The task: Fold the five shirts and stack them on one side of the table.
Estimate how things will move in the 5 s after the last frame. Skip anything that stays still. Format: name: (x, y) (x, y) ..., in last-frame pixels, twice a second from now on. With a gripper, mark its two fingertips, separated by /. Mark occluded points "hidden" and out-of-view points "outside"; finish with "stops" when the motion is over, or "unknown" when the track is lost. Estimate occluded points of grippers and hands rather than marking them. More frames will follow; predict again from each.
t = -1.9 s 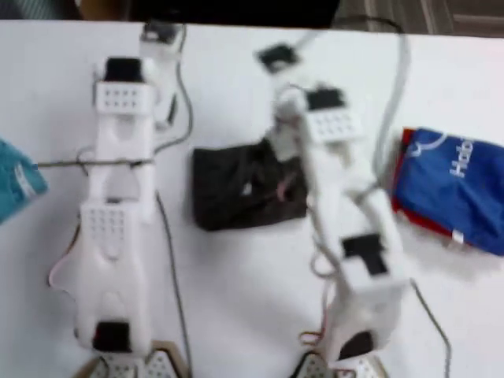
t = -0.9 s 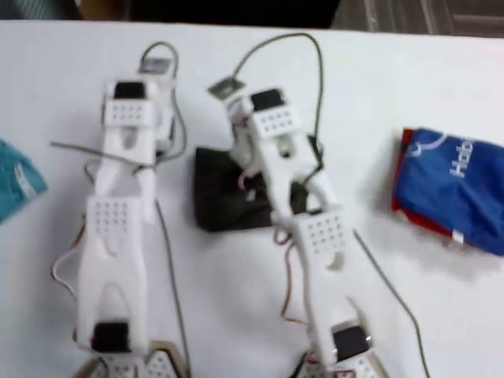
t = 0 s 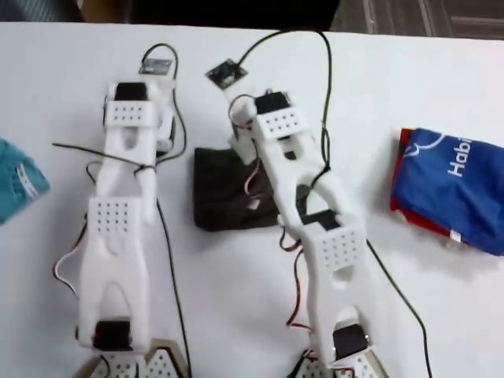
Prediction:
dark green shirt: (255, 185) (254, 186) (252, 190) (252, 192) (253, 195) (254, 200) (255, 202) (255, 202) (257, 199) (258, 193) (260, 187)
right gripper: (259, 158)/(271, 152) (276, 179)/(283, 176) (292, 210)/(298, 206) (291, 194)/(303, 188) (290, 200)/(302, 194) (293, 229)/(301, 225) (297, 223)/(313, 215) (309, 170)/(327, 165) (310, 169)/(317, 167) (308, 156)/(316, 153) (306, 142)/(315, 139)

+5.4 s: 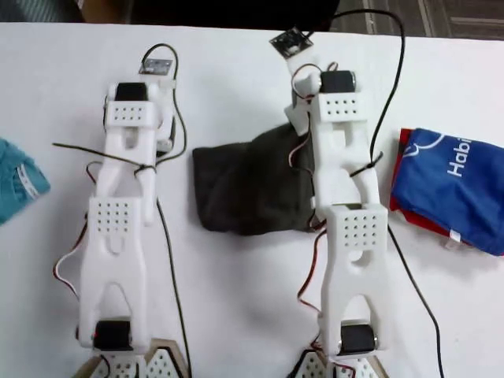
left gripper: (150, 161)/(156, 161) (164, 156)/(170, 156) (194, 156)/(200, 157) (197, 164)/(203, 165) (186, 162)/(192, 164) (171, 151)/(177, 152) (187, 159)/(193, 161) (191, 197)/(198, 200) (206, 211)/(212, 215) (206, 223)/(212, 227) (183, 179)/(189, 181)
right gripper: (305, 132)/(315, 128) (319, 155)/(333, 151) (322, 199)/(335, 195) (320, 219)/(330, 216) (331, 210)/(342, 207) (343, 180)/(355, 177) (314, 150)/(331, 146) (297, 143)/(313, 139) (289, 160)/(299, 157) (289, 161)/(298, 158) (294, 166)/(307, 162)

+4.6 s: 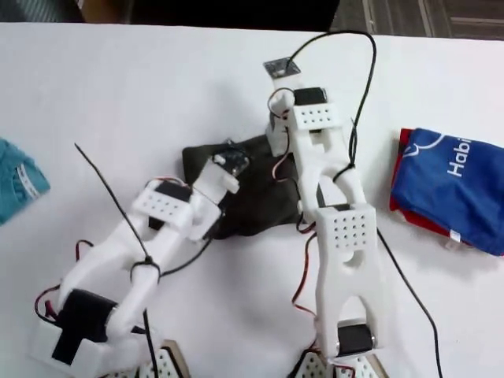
dark green shirt: (251, 185) (251, 185) (250, 187) (250, 187) (248, 189) (249, 190) (260, 192) (288, 179) (383, 152) (449, 124) (460, 159)
left gripper: (206, 225)/(211, 229) (177, 167)/(184, 169) (141, 159)/(148, 159) (131, 165)/(139, 165) (132, 169)/(139, 169) stops
right gripper: (289, 161)/(298, 158) (296, 167)/(309, 163) (293, 185)/(310, 179) (283, 170)/(302, 163) (280, 192)/(299, 186) (289, 194)/(296, 191) (301, 194)/(308, 192) (324, 172)/(330, 169) (387, 154)/(393, 154) (469, 142)/(475, 143) (493, 165)/(496, 169)

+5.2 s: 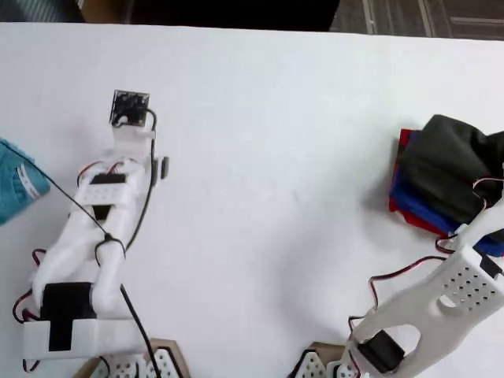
right gripper: (502, 175)/(502, 179) (492, 168)/(502, 175) (434, 172)/(446, 176) (404, 178)/(415, 180) (404, 174)/(414, 176) (397, 167)/(406, 167) (390, 159)/(399, 158) (407, 172)/(416, 173) (425, 179)/(434, 181) (419, 182)/(428, 184) (408, 185)/(416, 187)

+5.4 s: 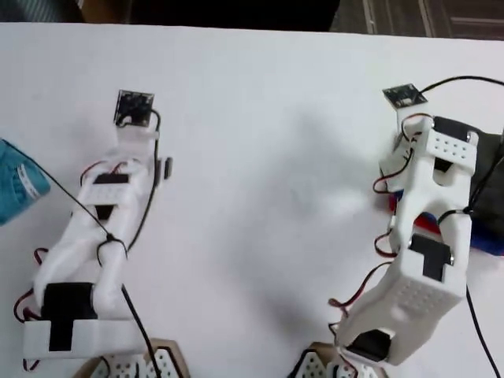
dark green shirt: (460, 173) (462, 175) (470, 178) stops
left gripper: (139, 169)/(146, 169) (139, 169)/(146, 169) (139, 169)/(146, 169) (139, 169)/(146, 169) (88, 161)/(96, 161) outside outside outside outside (72, 173)/(80, 173) (14, 195)/(21, 189)
right gripper: (398, 187)/(406, 189) (407, 190)/(415, 192) (419, 198)/(427, 200) (387, 156)/(396, 155) (306, 191)/(316, 187) (275, 214)/(283, 209) (250, 233)/(257, 228) (250, 233)/(258, 227) (251, 232)/(258, 227) (280, 214)/(289, 212) (287, 209)/(296, 208)

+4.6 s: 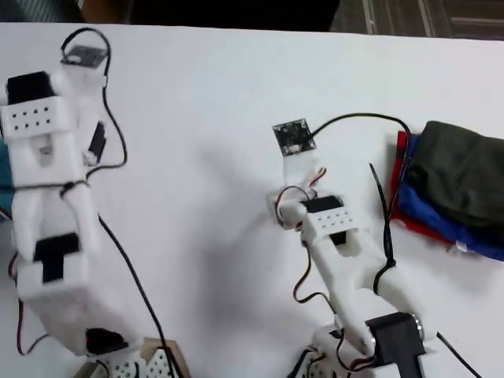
teal shirt: (9, 181) (9, 181) (9, 181) (10, 180) (12, 178) (45, 170) (88, 172) (135, 184) (181, 195) stops
left gripper: (72, 173)/(80, 173) (0, 201)/(6, 193) outside outside outside (63, 166)/(71, 165) (60, 169)/(76, 168) (56, 174)/(85, 175) (52, 180)/(94, 181) (0, 211)/(35, 214) outside
right gripper: (287, 209)/(296, 208) (287, 209)/(296, 208) (287, 209)/(296, 208) (287, 209)/(296, 208) (287, 209)/(296, 208) (295, 206)/(304, 205) (299, 205)/(308, 204) (299, 205)/(308, 204) (299, 205)/(308, 204) (227, 229)/(235, 224) (183, 211)/(191, 204)

